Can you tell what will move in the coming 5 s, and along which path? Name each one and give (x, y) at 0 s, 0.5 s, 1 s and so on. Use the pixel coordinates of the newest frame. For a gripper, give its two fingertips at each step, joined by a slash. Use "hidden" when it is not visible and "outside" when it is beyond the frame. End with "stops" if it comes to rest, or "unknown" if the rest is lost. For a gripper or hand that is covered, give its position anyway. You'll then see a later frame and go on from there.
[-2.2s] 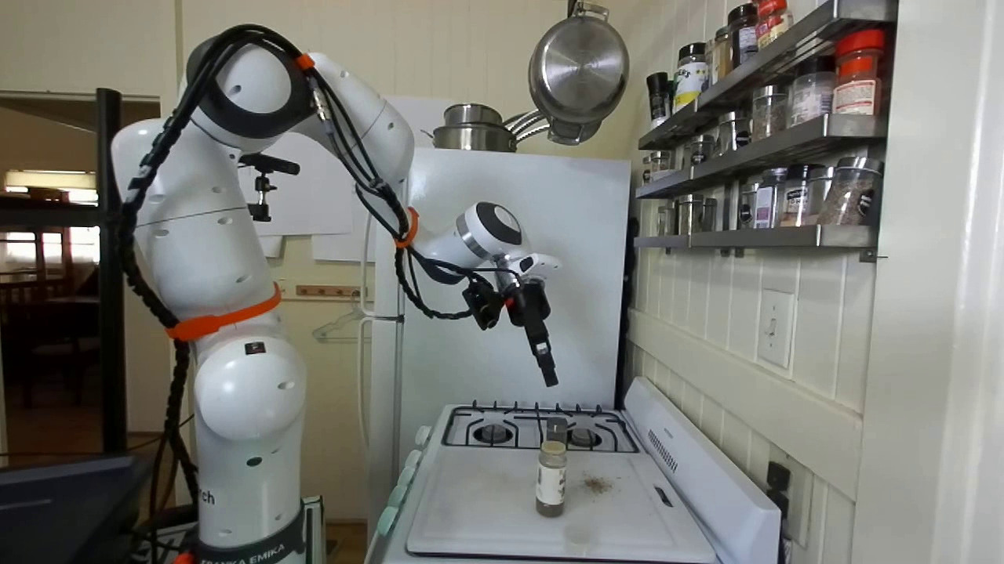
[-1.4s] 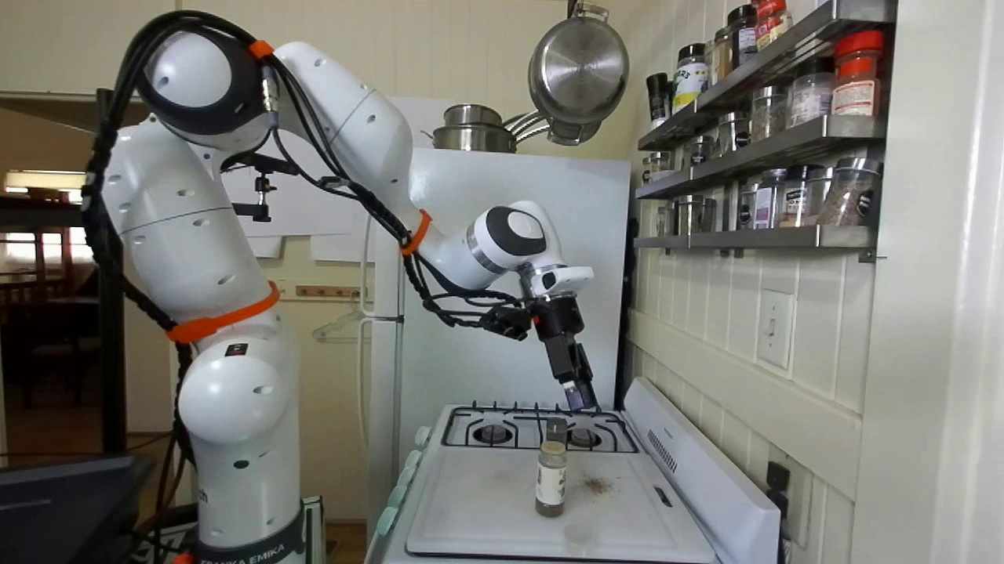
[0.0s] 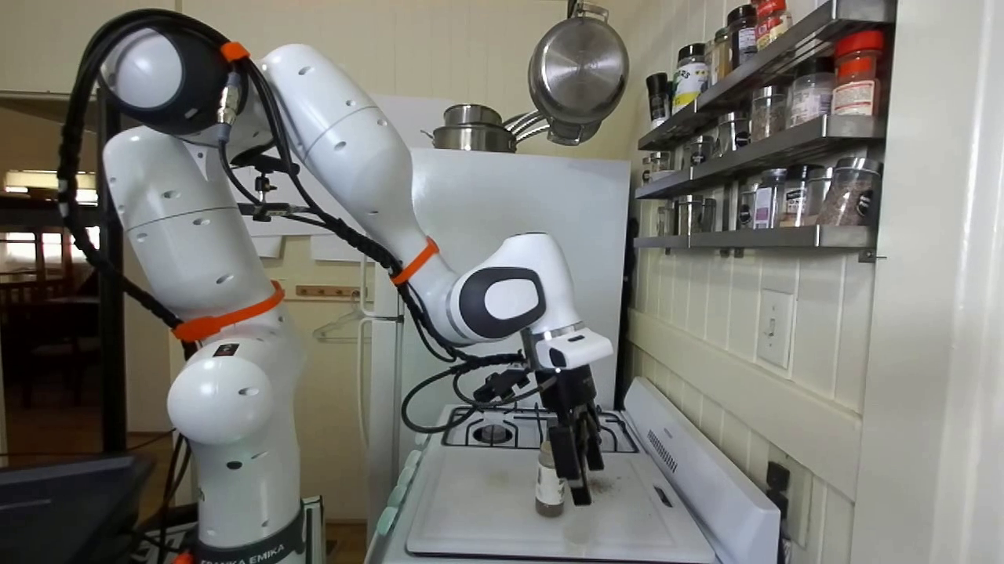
translucent plastic shaker cap: (580, 534) (580, 534) (580, 534) (580, 534) (580, 534) (580, 534) (595, 516) (605, 467) (591, 431) (571, 429) (558, 433)
gripper: (586, 502)/(597, 470) (569, 526)/(587, 491) (572, 537)/(591, 500) (580, 547)/(596, 511) (578, 555)/(594, 521) (582, 550)/(590, 531) (591, 543)/(598, 524) (615, 478)/(618, 465) (604, 437)/(603, 425) (583, 435)/(580, 423) (570, 440)/(566, 428)

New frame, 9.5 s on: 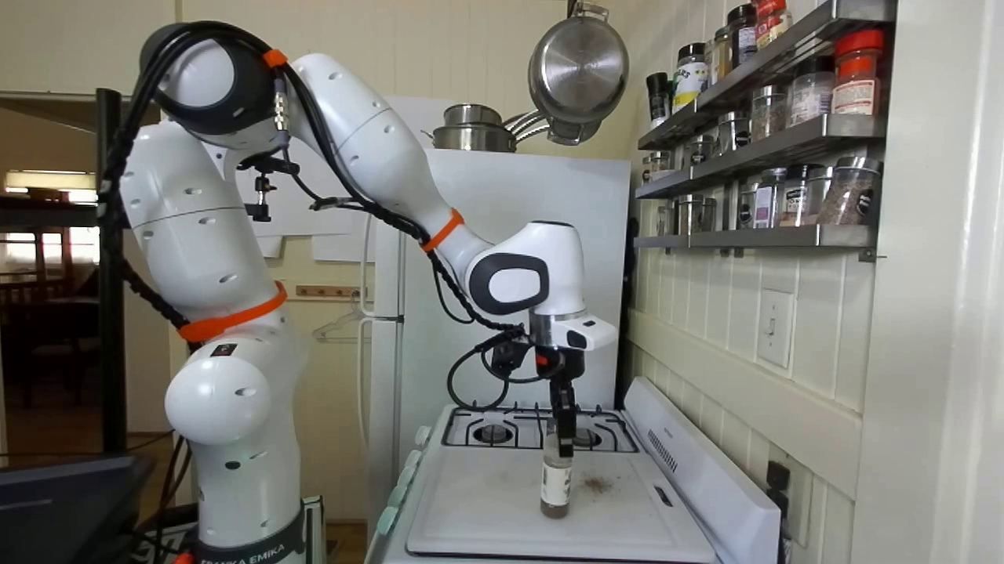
glass spice jar with white label: (557, 479) (559, 480) (560, 481) (565, 479) (576, 472) stops
translucent plastic shaker cap: (559, 445) (559, 445) (560, 445) (566, 444) (576, 439) stops
gripper: (566, 456)/(563, 441) (568, 456)/(564, 442) (571, 456)/(566, 445) (577, 455)/(573, 443) (585, 450)/(581, 437) (586, 448)/(582, 434) (588, 450)/(582, 438) (592, 450)/(585, 440) (592, 461)/(578, 443) (601, 446)/(587, 430) (604, 427)/(590, 411)

